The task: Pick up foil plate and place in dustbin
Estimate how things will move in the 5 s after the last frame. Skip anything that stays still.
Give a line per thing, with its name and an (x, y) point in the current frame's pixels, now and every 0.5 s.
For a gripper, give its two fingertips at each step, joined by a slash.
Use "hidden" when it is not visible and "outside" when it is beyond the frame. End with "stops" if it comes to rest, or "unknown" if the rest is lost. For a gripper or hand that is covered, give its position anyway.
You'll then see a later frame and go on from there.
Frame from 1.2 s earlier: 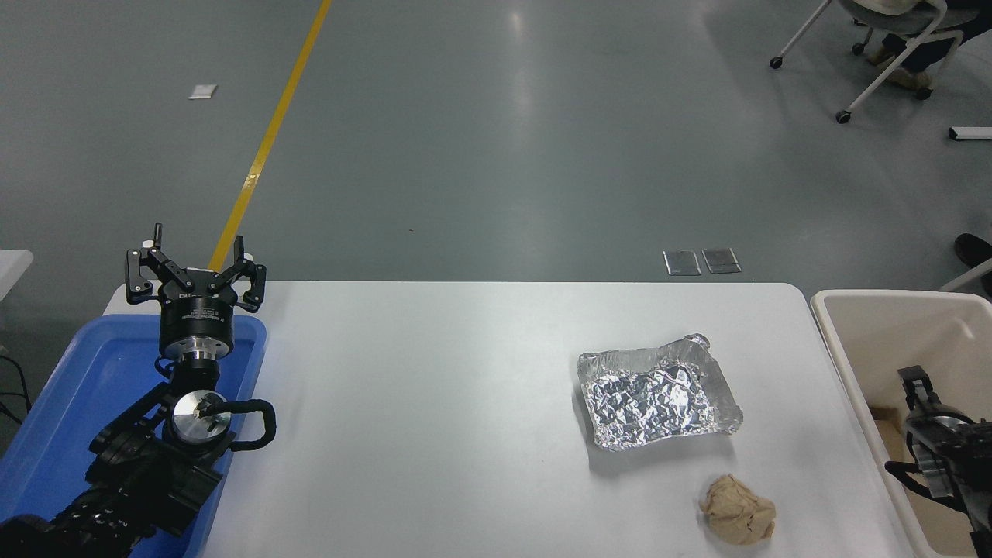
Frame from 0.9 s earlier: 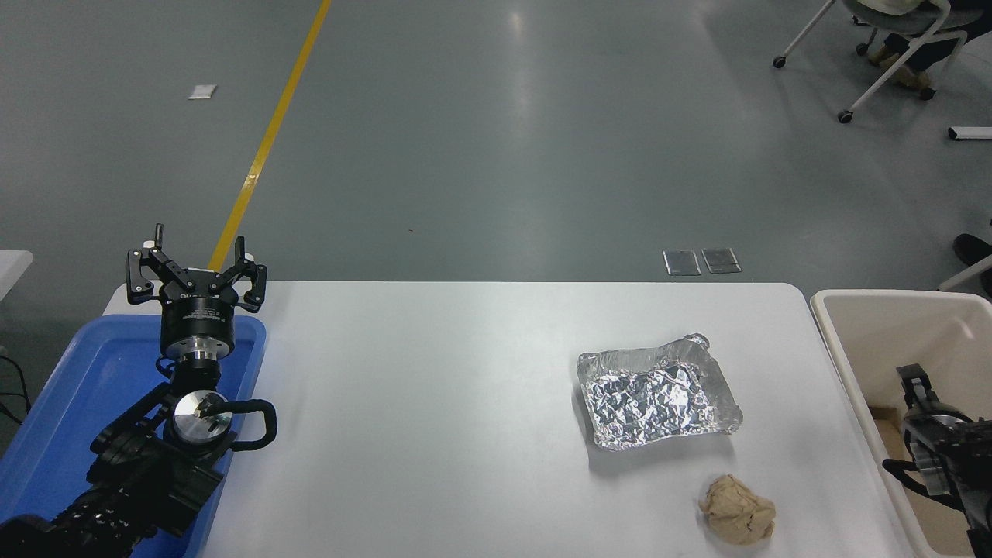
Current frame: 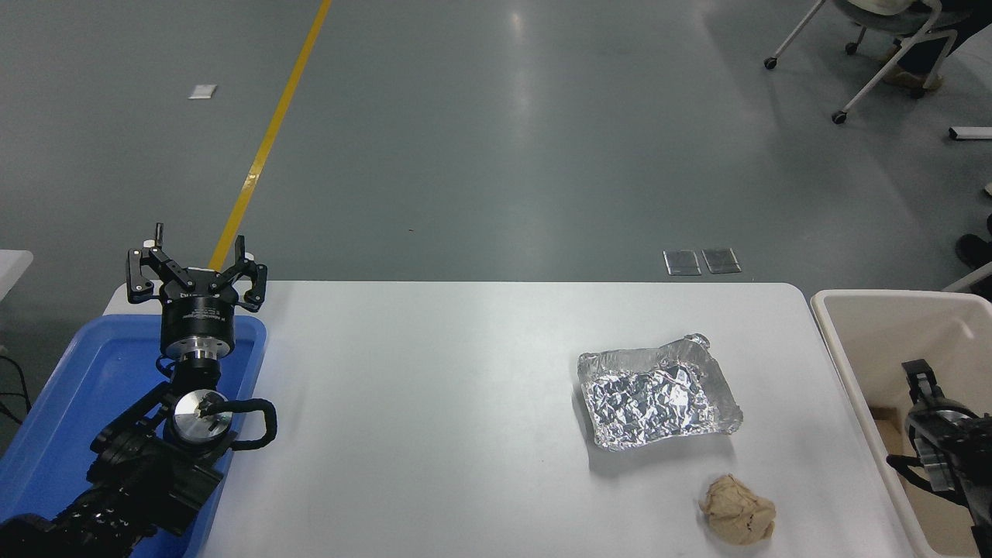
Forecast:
robot's right gripper: (921, 382)/(943, 442) (924, 345)/(948, 404) (795, 272)/(850, 308) (681, 277)/(755, 288) (657, 300)/(745, 301) (646, 316)/(729, 318) (663, 330)/(731, 340) (689, 365)/(750, 372) (704, 383)/(756, 389) (720, 400)/(720, 400) (722, 397)/(722, 397)

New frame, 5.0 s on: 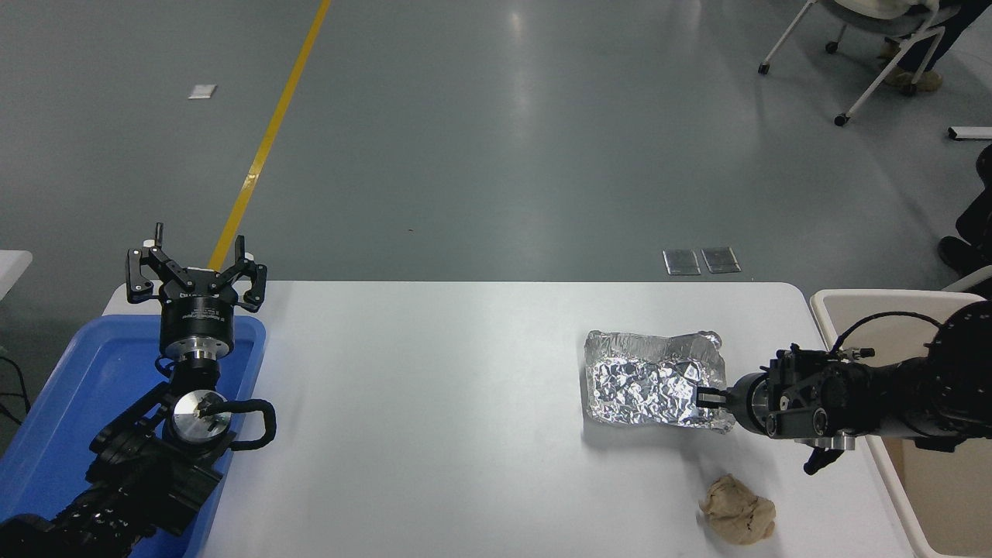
crumpled foil tray: (656, 380) (662, 358) (668, 317) (685, 300) (704, 293) (787, 279) (865, 317) (872, 361) (871, 391) hidden hidden
robot's right gripper: (722, 397)/(722, 397) (736, 364)/(736, 364) (757, 319)/(757, 319) (773, 283)/(773, 283) (809, 299)/(809, 299) (871, 305)/(871, 305) (941, 355)/(941, 355) (950, 380)/outside (940, 373)/outside (853, 310)/(905, 350) (717, 292)/(775, 320)

